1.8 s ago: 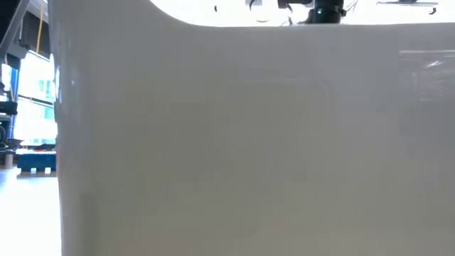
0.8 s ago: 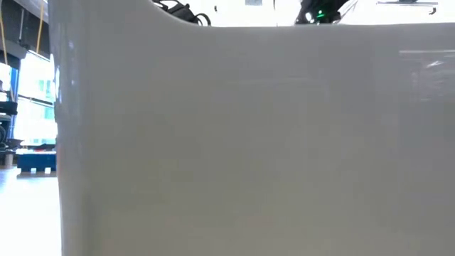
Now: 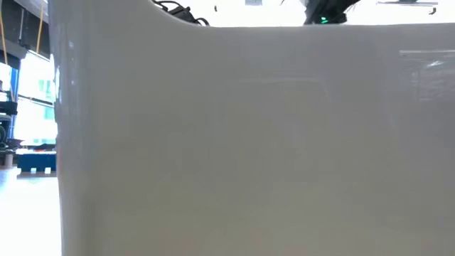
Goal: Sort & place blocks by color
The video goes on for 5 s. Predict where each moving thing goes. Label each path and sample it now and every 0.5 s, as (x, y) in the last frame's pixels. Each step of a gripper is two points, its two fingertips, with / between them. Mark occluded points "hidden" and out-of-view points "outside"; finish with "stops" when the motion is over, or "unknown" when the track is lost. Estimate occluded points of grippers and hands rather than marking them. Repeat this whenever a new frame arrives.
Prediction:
red toy block: hidden hidden hidden hidden hidden hidden hidden hidden hidden (275, 17) (274, 8)
left gripper: outside outside outside outside outside outside outside outside (220, 38)/(206, 51) (236, 19)/(222, 32) (252, 9)/(239, 14)
right gripper: outside outside outside outside outside outside outside outside (279, 30)/(290, 46) (267, 8)/(280, 22) (268, 3)/(279, 9)

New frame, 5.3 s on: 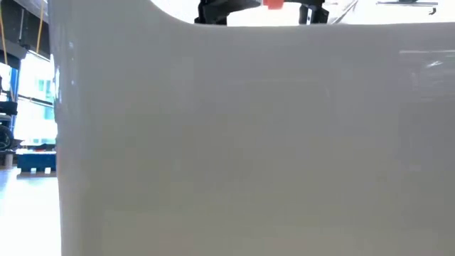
red toy block: (274, 2) (269, 1) hidden hidden (247, 0) hidden (241, 10) (257, 20) (274, 30) hidden hidden
left gripper: (261, 4)/(249, 4) (262, 3)/(256, 0) (264, 2)/(257, 0) (260, 1)/(254, 0) (252, 4)/(249, 0) outside (234, 0)/(227, 39) (237, 4)/(229, 42) (240, 8)/(231, 46) (238, 1)/(230, 42) (235, 3)/(225, 40)
right gripper: (269, 0)/(279, 1) (266, 0)/(274, 0) outside outside outside (263, 0)/(267, 23) outside outside outside outside outside

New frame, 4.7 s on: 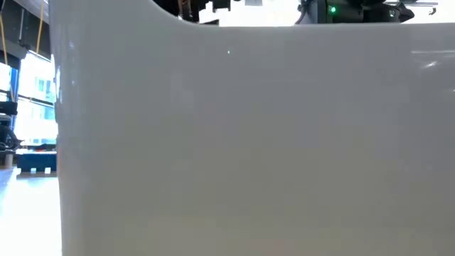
left gripper: (238, 0)/(229, 39) (232, 6)/(222, 41) (226, 12)/(216, 41) (215, 25)/(206, 40) (196, 46)/(185, 57) outside outside outside outside outside (60, 128)/(89, 128)

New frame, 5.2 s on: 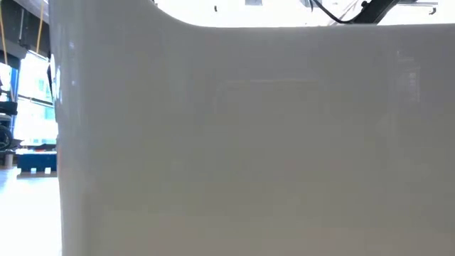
left gripper: (60, 128)/(89, 128) (53, 141)/(82, 141) (45, 157)/(71, 156) (42, 168)/(61, 164) (45, 168)/(63, 164) outside outside outside outside outside outside

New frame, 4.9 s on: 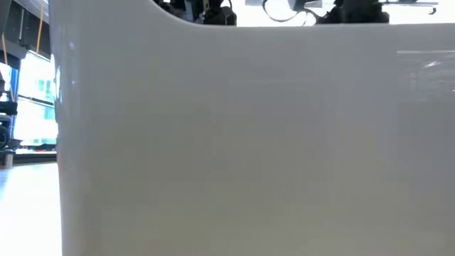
red toy block: hidden hidden hidden hidden hidden hidden hidden (384, 31) (411, 7) (406, 1) (373, 4)
right gripper: outside outside outside outside outside outside outside (374, 36)/(405, 39) (395, 0)/(423, 0) outside outside

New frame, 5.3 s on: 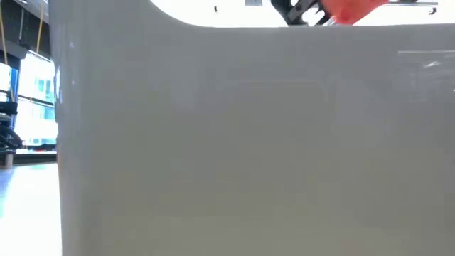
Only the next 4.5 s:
right gripper: (338, 0)/(363, 0) outside outside (252, 0)/(267, 0) outside outside outside outside (236, 0)/(236, 4) (219, 3)/(234, 16)

